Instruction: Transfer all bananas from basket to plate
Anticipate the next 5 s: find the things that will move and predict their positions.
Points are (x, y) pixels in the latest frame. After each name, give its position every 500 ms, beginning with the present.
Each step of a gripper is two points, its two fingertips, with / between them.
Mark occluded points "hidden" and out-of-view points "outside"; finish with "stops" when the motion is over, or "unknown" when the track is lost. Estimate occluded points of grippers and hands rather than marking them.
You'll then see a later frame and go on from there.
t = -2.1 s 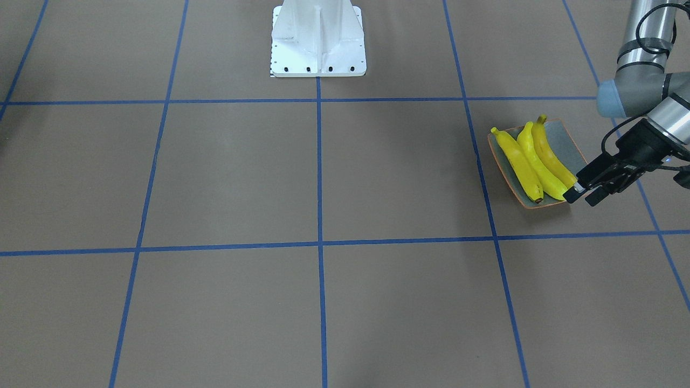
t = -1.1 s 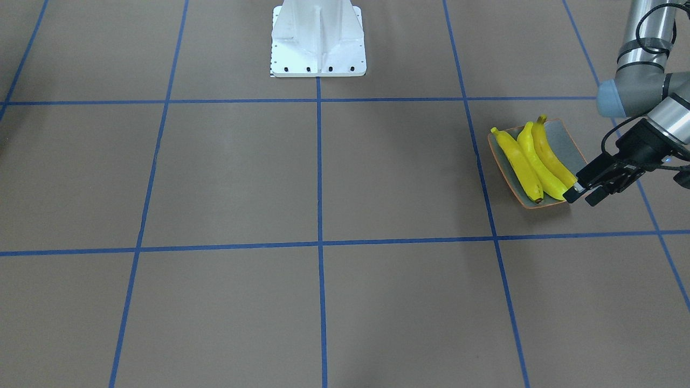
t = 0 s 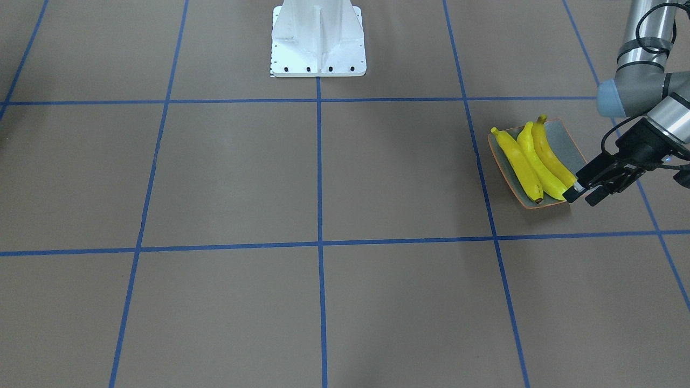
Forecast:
robot's left gripper: (588, 203)/(566, 199) (588, 203)/(566, 199) (588, 203)/(566, 199) (588, 203)/(567, 199) (588, 203)/(567, 199) (589, 203)/(567, 199) (589, 203)/(567, 199) (589, 203)/(567, 200) (586, 207)/(565, 204) (579, 226)/(557, 224) (500, 238)/(480, 239)
robot's right gripper: outside outside outside outside outside outside outside outside outside (2, 216)/outside (137, 185)/(120, 190)

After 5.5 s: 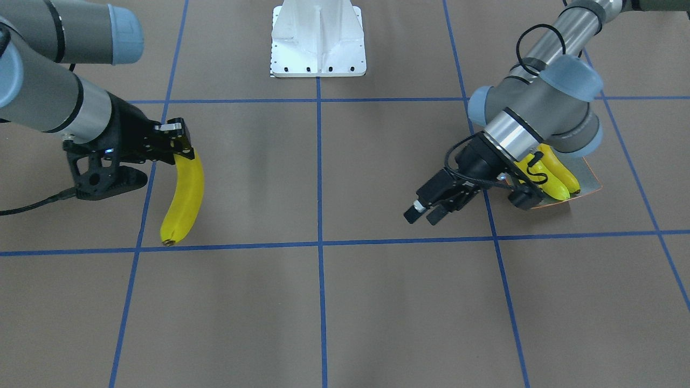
yellow banana: (187, 197) (238, 171) (285, 146) (287, 145) (289, 144) (290, 144) (290, 144) (289, 146) (290, 147) (314, 157) (337, 167)
robot's left gripper: (402, 210)/(380, 204) (366, 186)/(344, 174) (344, 173)/(321, 159) (317, 163)/(293, 149) (306, 167)/(281, 153) (302, 166)/(276, 153) (290, 162)/(275, 155) (290, 161)/(278, 155) (292, 162)/(280, 156) (298, 164)/(286, 159) (315, 175)/(304, 171)
robot's right gripper: (213, 143)/(198, 148) (262, 121)/(247, 127) (286, 111)/(272, 117) (289, 109)/(275, 115) (291, 107)/(277, 113) (291, 107)/(277, 113) (291, 107)/(277, 113) (295, 104)/(268, 115) (298, 103)/(258, 118) (288, 108)/(247, 123) (278, 102)/(235, 119)

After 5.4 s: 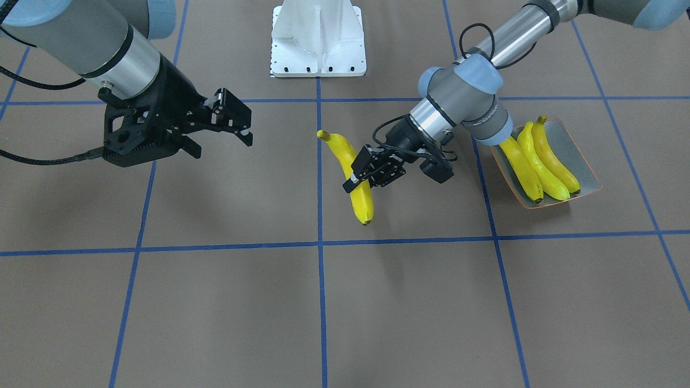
yellow banana: (354, 175) (461, 173) (563, 171) (598, 158) (602, 153) (594, 150) (586, 148) (580, 147) (574, 146) (565, 156) (565, 156)
robot's left gripper: (355, 192)/(344, 188) (462, 204)/(454, 202) (564, 189)/(556, 186) (603, 168)/(598, 168) (608, 167)/(603, 168) (602, 163)/(596, 163) (579, 159)/(572, 159) (573, 158)/(566, 157) (574, 157)/(567, 157) (584, 154)/(568, 154) (584, 156)/(568, 155)
robot's right gripper: (251, 141)/(205, 152) (193, 193)/(142, 198) (172, 201)/(121, 205) (169, 202)/(118, 206) (169, 202)/(118, 206) (170, 202)/(119, 205) (170, 201)/(120, 205) (171, 201)/(121, 205) (173, 200)/(123, 204) (175, 199)/(125, 203) (165, 206)/(114, 209)

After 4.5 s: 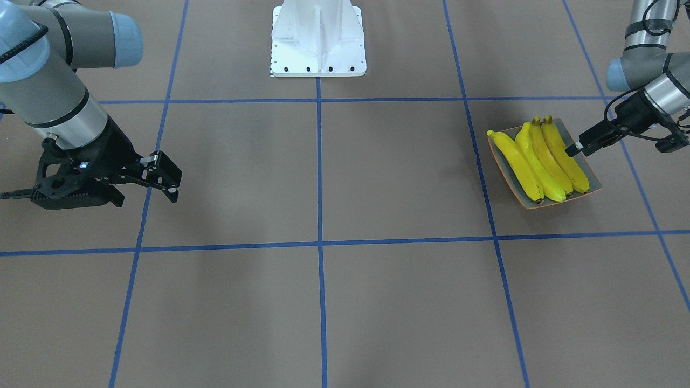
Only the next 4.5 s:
robot's left gripper: (584, 154)/(568, 154) (585, 156)/(569, 155) (630, 181)/(612, 179) outside/(672, 208) outside outside outside outside stops
robot's right gripper: (175, 199)/(125, 203) (162, 207)/(111, 210) (71, 240)/(12, 245) outside outside outside outside outside outside outside

